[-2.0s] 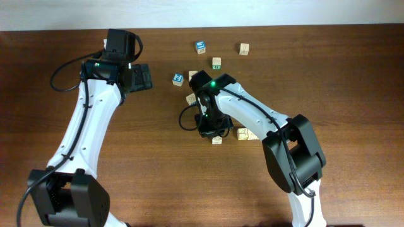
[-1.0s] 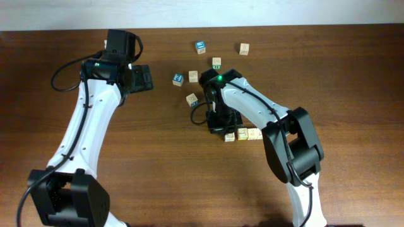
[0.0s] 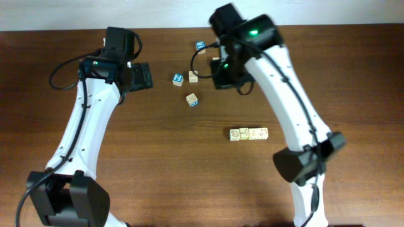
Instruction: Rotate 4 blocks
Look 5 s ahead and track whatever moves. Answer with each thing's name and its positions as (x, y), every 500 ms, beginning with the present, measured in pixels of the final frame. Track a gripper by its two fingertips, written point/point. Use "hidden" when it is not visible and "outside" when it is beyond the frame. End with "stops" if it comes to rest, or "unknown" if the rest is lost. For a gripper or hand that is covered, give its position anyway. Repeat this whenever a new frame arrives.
wooden block with round picture: (234, 135) (234, 135) (234, 135) (234, 135) (234, 135) (234, 135) (231, 135) (218, 136) stops
wooden block with yellow edge: (244, 134) (244, 134) (244, 134) (244, 134) (244, 134) (244, 135) (241, 135) (227, 136) (225, 136) hidden hidden
pale wooden letter block: (254, 134) (254, 134) (254, 134) (254, 134) (254, 134) (254, 134) (250, 134) (237, 135) (235, 135) hidden hidden
wooden block with curly picture: (263, 133) (263, 133) (263, 133) (263, 133) (263, 133) (263, 133) (260, 133) (246, 134) (244, 134) hidden (244, 134)
robot's left gripper: (110, 85)/(143, 79) (108, 78)/(141, 71) stops
robot's right gripper: (225, 85)/(225, 84) (250, 107)/(250, 107) (244, 114)/(244, 114) (242, 121)/(243, 121) (244, 126)/(244, 126) (271, 108)/(271, 108) (270, 136)/(270, 136) (250, 137)/(250, 137) (240, 131)/(240, 131) (225, 147)/(225, 147) (227, 145)/(227, 145)

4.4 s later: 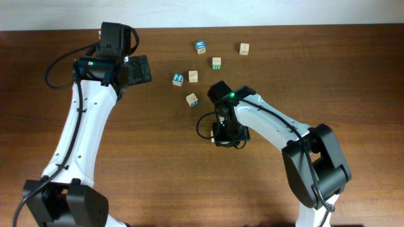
wooden block with round picture: (215, 136) (215, 136) (215, 136) (215, 136) (215, 136) (215, 136) (209, 136) stops
wooden block with yellow edge: hidden hidden (225, 136) (225, 136) (225, 136) (225, 136) (219, 136) stops
pale wooden letter block: hidden hidden (235, 135) (235, 135) (235, 135) (235, 135) (229, 136) stops
wooden block with curly picture: hidden (244, 134) (244, 134) (244, 134) (244, 134) (244, 134) (238, 136) stops
robot's left gripper: (108, 78)/(141, 71) (108, 78)/(141, 71) (114, 78)/(145, 71) (118, 81)/(150, 73) (118, 81)/(150, 72) (177, 115)/(190, 112) (176, 111)/(190, 108) (176, 103)/(183, 101) (193, 129)/(194, 129) (197, 132)/(197, 132) (199, 135)/(199, 135)
robot's right gripper: (226, 146)/(226, 146) (225, 147)/(226, 147) (229, 122)/(229, 122) (227, 124)/(227, 124) (226, 126)/(227, 126) (263, 127)/(263, 127) (242, 140)/(242, 140) (272, 113)/(272, 113) (261, 131)/(261, 131) (253, 135)/(254, 135) (247, 134)/(248, 134)

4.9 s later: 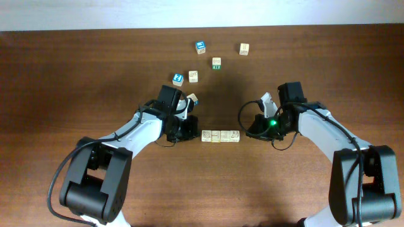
robot's right gripper: (247, 134)/(247, 134) (248, 136)/(248, 136) (246, 137)/(246, 137) (246, 137)/(247, 137) (247, 137)/(247, 137) (242, 141)/(242, 141) (242, 139)/(242, 139) (242, 137)/(242, 137) stops

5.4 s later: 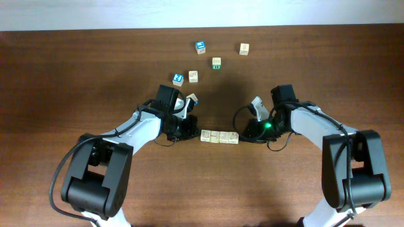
wooden block with round picture: (205, 136) (206, 136) (205, 135) (196, 133) (194, 132) (191, 131) (189, 129) (191, 128) (196, 126) (202, 124) (208, 122)
wooden block with yellow edge: (215, 137) (215, 137) (214, 134) (205, 132) (203, 131) (199, 129) (197, 127) (198, 127) (204, 125) (210, 124) (217, 124)
pale wooden letter block: (224, 137) (225, 137) (223, 134) (214, 130) (211, 129) (207, 126) (205, 125) (206, 124) (213, 125) (219, 125) (226, 125)
wooden block with curly picture: (234, 138) (234, 137) (233, 133) (223, 128) (220, 127) (215, 124) (213, 122) (214, 122) (221, 124) (228, 126) (236, 127)
robot's left gripper: (201, 134)/(201, 134) (201, 134)/(201, 134) (200, 134)/(200, 134) (194, 134)/(194, 134) (193, 133)/(193, 133) (189, 132)/(189, 132) (188, 131)/(188, 131) (188, 131)/(188, 131) (186, 131)/(186, 131) (188, 128)/(188, 128) (205, 123)/(205, 123)
robot's right gripper: (240, 138)/(240, 138) (240, 140)/(240, 140) (239, 135)/(239, 135) (229, 130)/(229, 130) (226, 128)/(227, 128) (221, 124)/(221, 124) (217, 122)/(218, 122) (218, 123)/(218, 123) (221, 136)/(221, 136) (224, 138)/(224, 139) (240, 128)/(241, 128)

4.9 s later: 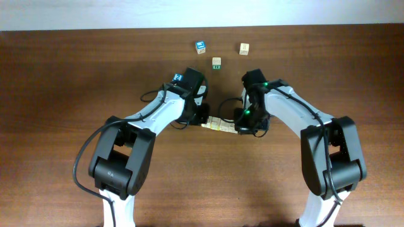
wooden block with round picture: (206, 122) (214, 124) (220, 126) (222, 128) (224, 127) stops
wooden block with yellow edge: (215, 124) (223, 124) (230, 126) (231, 127) (233, 127) stops
pale wooden letter block: (225, 125) (232, 124) (239, 125) (240, 125) (242, 125) stops
wooden block with curly picture: (234, 127) (241, 123) (247, 123) (250, 124) (251, 124) stops
robot's left gripper: (203, 121)/(203, 121) (210, 125)/(210, 125) (215, 128)/(215, 128) (216, 130)/(216, 130) (219, 128)/(219, 128) (218, 129)/(218, 129) (217, 128)/(217, 128) (220, 127)/(220, 127) stops
robot's right gripper: (237, 132)/(237, 132) (247, 127)/(247, 127) (252, 125)/(255, 124) (261, 128)/(261, 128) (257, 123)/(257, 123) (258, 124)/(258, 124) (258, 125)/(258, 125) (258, 125)/(258, 125) (257, 125)/(257, 125) (270, 122)/(270, 122) (261, 121)/(261, 121)

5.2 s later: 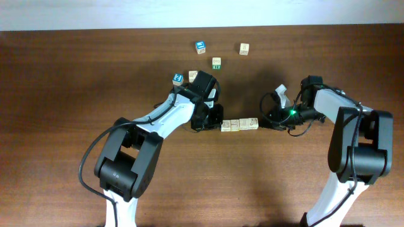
wooden block with round picture: (225, 126) (220, 125) (214, 124) (213, 124) (211, 123) stops
wooden block with yellow edge: (235, 125) (230, 124) (224, 124) (222, 124) (221, 124) stops
pale wooden letter block: (244, 124) (239, 123) (233, 122) (232, 124) (230, 124) stops
wooden block with curly picture: (254, 124) (249, 122) (243, 121) (241, 124) (240, 124) stops
robot's left gripper: (221, 126)/(221, 126) (219, 125)/(219, 125) (211, 123)/(211, 123) (210, 123)/(210, 123) (209, 120)/(209, 120) (201, 120)/(201, 120) (160, 70)/(160, 70) (160, 76)/(160, 76) (160, 77)/(160, 77) (160, 77)/(160, 77) (177, 86)/(177, 86)
robot's right gripper: (259, 124)/(259, 124) (257, 125)/(257, 125) (247, 121)/(247, 121) (247, 124)/(247, 124) (246, 127)/(248, 127) (246, 125)/(256, 127) (228, 91)/(228, 91) (229, 113)/(229, 113) (226, 115)/(226, 115) (226, 116)/(226, 116) (265, 90)/(270, 91)

